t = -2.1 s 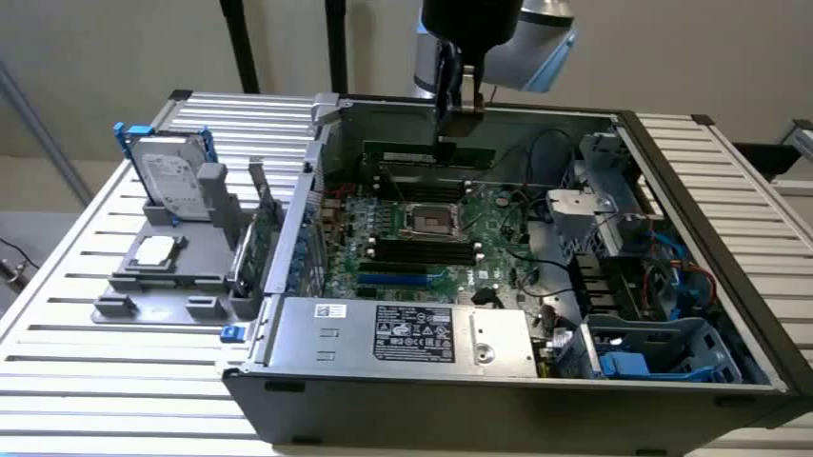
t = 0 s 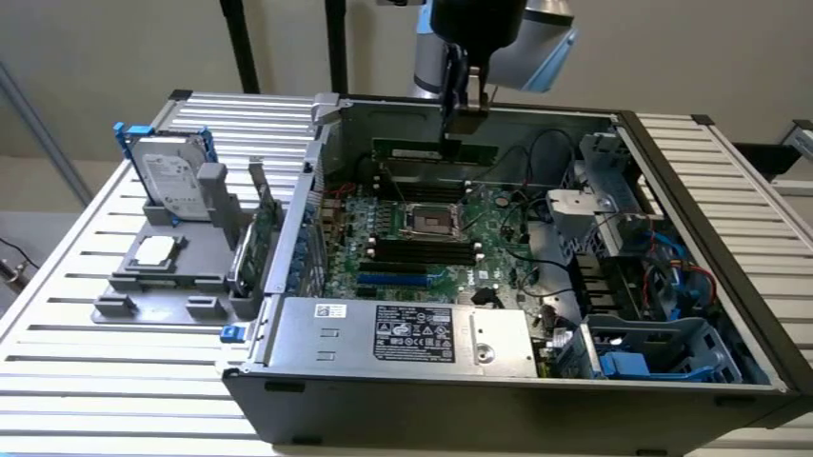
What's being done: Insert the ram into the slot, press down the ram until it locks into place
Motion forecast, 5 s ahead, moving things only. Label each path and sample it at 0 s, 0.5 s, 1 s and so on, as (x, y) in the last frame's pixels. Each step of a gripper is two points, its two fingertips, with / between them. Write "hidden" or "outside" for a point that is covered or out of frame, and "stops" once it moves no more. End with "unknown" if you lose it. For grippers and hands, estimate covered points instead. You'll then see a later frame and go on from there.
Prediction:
green RAM stick: (434, 154) (435, 158) (436, 161) (436, 165) (437, 169) (437, 175) (436, 180) (436, 188) (435, 196) (434, 204) (434, 211)
gripper: (446, 149)/(446, 151) (448, 151)/(449, 153) (450, 155)/(450, 156) (450, 160)/(450, 162) (449, 167)/(449, 168) (447, 173)/(448, 174) (446, 179)/(447, 181) (446, 186)/(446, 188) (445, 195)/(445, 196) (444, 203)/(445, 205) (443, 210)/(444, 212)

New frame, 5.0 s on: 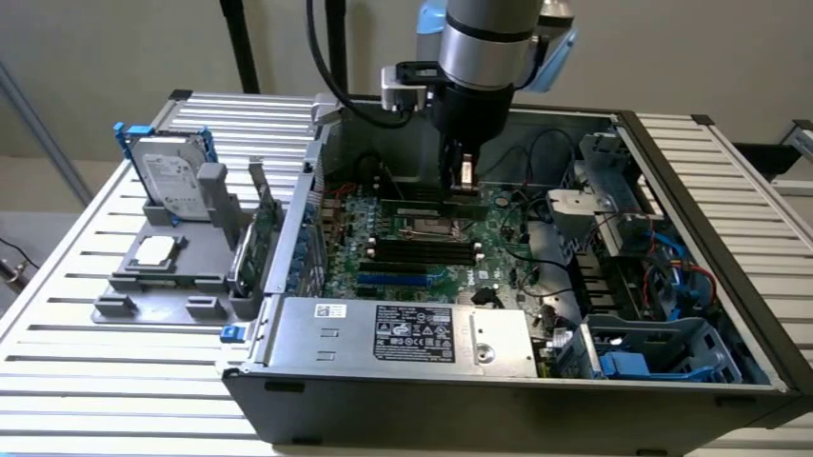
green RAM stick: (434, 211) (433, 217) (431, 222) (429, 229) (428, 234) (428, 236) (427, 239) stops
gripper: (443, 210)/(444, 212) (443, 216)/(443, 218) (441, 222)/(442, 224) (438, 228)/(438, 229) (436, 233)/(436, 235) (436, 237)/(436, 239) (436, 239)/(436, 241) stops

